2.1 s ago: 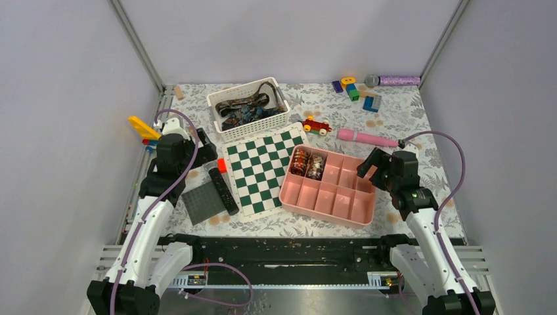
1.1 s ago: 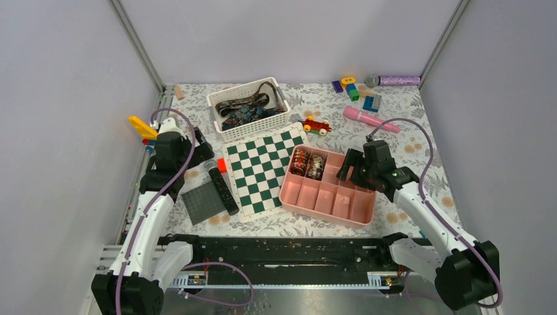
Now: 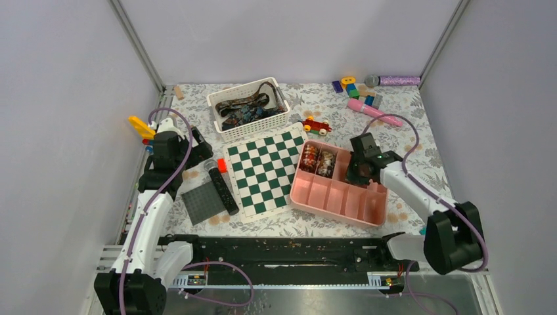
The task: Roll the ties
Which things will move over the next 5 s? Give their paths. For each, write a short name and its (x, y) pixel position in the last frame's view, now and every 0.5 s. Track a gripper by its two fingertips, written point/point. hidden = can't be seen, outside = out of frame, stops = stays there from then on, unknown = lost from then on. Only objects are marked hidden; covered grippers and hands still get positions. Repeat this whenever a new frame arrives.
pink compartment tray: (340, 184) (377, 159) (385, 157) (394, 141) (399, 134) stops
white plastic basket: (249, 109) (249, 109) (249, 109) (249, 109) (249, 109) (249, 109) (249, 109) (249, 109) (252, 108) (255, 107) (263, 116)
brown and grey patterned tie: (245, 104) (245, 104) (245, 104) (245, 104) (245, 104) (245, 104) (245, 104) (245, 104) (249, 102) (252, 102) (260, 109)
dark blue floral tie: (247, 117) (247, 117) (247, 117) (247, 117) (247, 117) (247, 117) (247, 117) (247, 117) (250, 115) (253, 115) (259, 124)
rolled red-orange tie: (309, 158) (362, 123) (372, 124) (381, 109) (385, 103) hidden hidden (385, 103) stops
rolled brown and cream tie: (326, 164) (375, 135) (384, 135) (391, 120) (395, 113) hidden hidden (395, 113) stops
robot's left gripper: (187, 157)/(210, 146) (187, 157)/(210, 146) (191, 157)/(213, 147) (191, 157)/(213, 147) (190, 157)/(213, 147) (186, 152)/(209, 141) (196, 137)/(215, 124) (209, 124)/(223, 115) (219, 121)/(229, 116) (223, 122)/(225, 121) (227, 112)/(229, 111)
robot's right gripper: (348, 181)/(348, 181) (391, 160)/(391, 160) (397, 159)/(397, 159) (403, 143)/(403, 143) (402, 127)/(412, 136) (420, 83)/(434, 99) (365, 98)/(380, 109) (353, 136)/(369, 143) (350, 149)/(367, 156) (350, 153)/(366, 160) (352, 151)/(369, 157)

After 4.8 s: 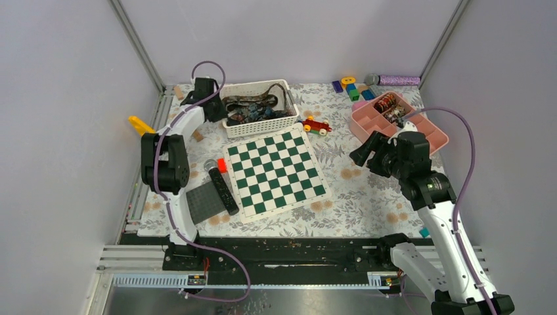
white plastic basket: (258, 108) (275, 133) (293, 158) (302, 172) stops
brown and grey patterned tie: (254, 102) (271, 126) (288, 149) (298, 162) (300, 166) stops
dark blue floral tie: (254, 115) (271, 142) (287, 169) (296, 184) stops
robot's left gripper: (225, 117)/(227, 116) (247, 131)/(249, 131) (259, 177)/(261, 177) (262, 174)/(264, 174) (266, 175)/(268, 175) stops
robot's right gripper: (350, 154)/(367, 160) (347, 154)/(365, 156) (323, 174)/(338, 172) (292, 176)/(307, 169) (279, 170)/(292, 160) (280, 162)/(291, 151) (281, 165)/(291, 154) (279, 168)/(290, 157) (282, 165)/(293, 155) (285, 160)/(293, 152) (287, 155)/(287, 155)

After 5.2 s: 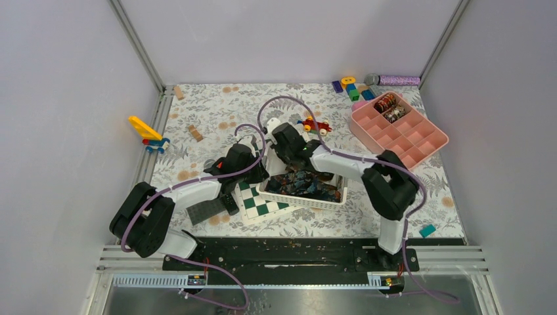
white plastic basket: (305, 175) (305, 173) (303, 153) (285, 124) (254, 97) (250, 97) stops
brown and grey patterned tie: (302, 165) (317, 139) (376, 132) (415, 143) (429, 155) (408, 159) (381, 156) (346, 151) (320, 151) (306, 155) (302, 163)
dark blue floral tie: (299, 185) (300, 183) (298, 163) (280, 133) (253, 105) (249, 103) stops
robot's left gripper: (266, 175)/(268, 175) (266, 175)/(268, 175) (269, 162)/(271, 162) (242, 118)/(244, 117) (221, 107)/(223, 106) (213, 108)/(222, 102) (205, 102)/(220, 93) (230, 117)/(243, 112) (235, 124)/(246, 123) (244, 131)/(252, 132) (268, 147)/(278, 166)
robot's right gripper: (289, 149)/(289, 149) (316, 102)/(316, 102) (407, 92)/(408, 92) (476, 111)/(477, 111) (455, 124)/(456, 124) (437, 128)/(438, 128) (397, 124)/(398, 123) (357, 113)/(358, 113) (317, 117)/(318, 117) (314, 119)/(314, 118) (300, 130)/(301, 130)

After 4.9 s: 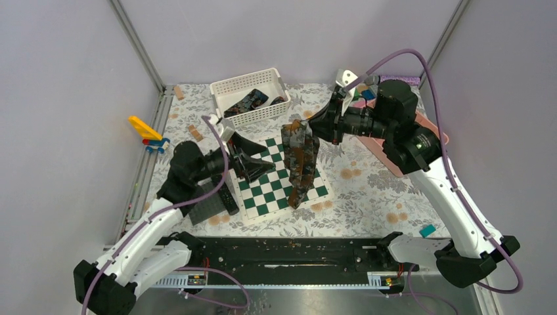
brown and grey patterned tie: (300, 159) (307, 175) (309, 181) (311, 185) (311, 185) (304, 170) (293, 144) (300, 154) (292, 149) (289, 146) (287, 144)
robot's left gripper: (266, 147)/(275, 163) (277, 149)/(284, 170) (305, 170)/(307, 194) (317, 170)/(317, 190) (320, 177)/(320, 178) (303, 131)/(303, 132) (292, 101)/(293, 102) (284, 88)/(285, 89) (277, 94)/(278, 94) (274, 100)/(274, 101) (273, 103)/(273, 103)
robot's right gripper: (300, 125)/(301, 125) (305, 146)/(305, 146) (307, 152)/(307, 152) (309, 160)/(309, 159) (312, 165)/(311, 161) (333, 168)/(344, 146) (321, 147)/(339, 137) (302, 136)/(322, 121) (284, 127)/(306, 111) (283, 119)/(305, 107) (289, 113)/(308, 106)

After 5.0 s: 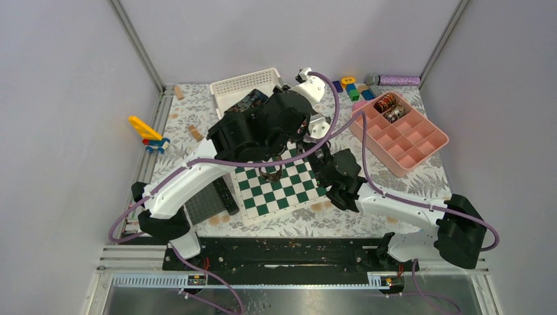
brown and grey patterned tie: (287, 144) (290, 146) (304, 145) (328, 140) (349, 138) (338, 141) (336, 140) (339, 141) (343, 144) (346, 148) (327, 134)
robot's left gripper: (273, 103)/(273, 104) (273, 105)/(273, 106) (263, 114)/(278, 122) (274, 151)/(294, 163) (282, 164)/(300, 173) (293, 171)/(312, 179) (301, 176)/(320, 185) (299, 175)/(322, 179) (299, 164)/(319, 163) (266, 130)/(283, 123) (243, 90)/(262, 83)
robot's right gripper: (290, 113)/(308, 106) (298, 110)/(298, 110) (316, 113)/(316, 113) (343, 101)/(343, 101) (359, 93)/(359, 93) (352, 92)/(352, 92) (348, 93)/(348, 93) (344, 94)/(344, 94) (359, 99)/(359, 99) (380, 123)/(380, 123) (378, 139)/(378, 139)

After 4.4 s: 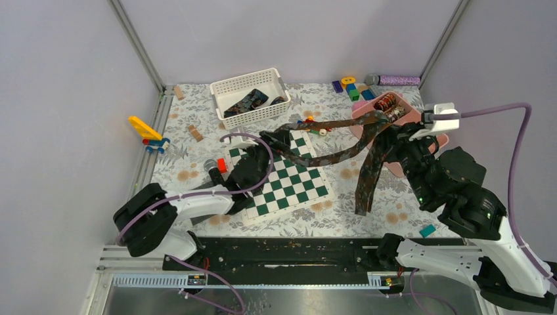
brown and grey patterned tie: (348, 150) (329, 136) (310, 122) (302, 116) (296, 111) (292, 104) (284, 97) (277, 91) (266, 91) (261, 102) (260, 112)
robot's left gripper: (270, 133)/(287, 126) (245, 96)/(264, 89) (230, 53)/(248, 49) (232, 35)/(253, 31) (238, 13)/(249, 11) (232, 14)/(238, 12) outside outside outside outside (276, 40)/(276, 40)
robot's right gripper: (379, 121)/(379, 121) (379, 138)/(379, 138) (365, 142)/(365, 142) (349, 146)/(349, 146) (336, 143)/(336, 143) (332, 140)/(332, 140) (325, 141)/(325, 141) (307, 136)/(307, 136) (289, 154)/(305, 136) (302, 144)/(320, 118) (304, 141)/(310, 109)

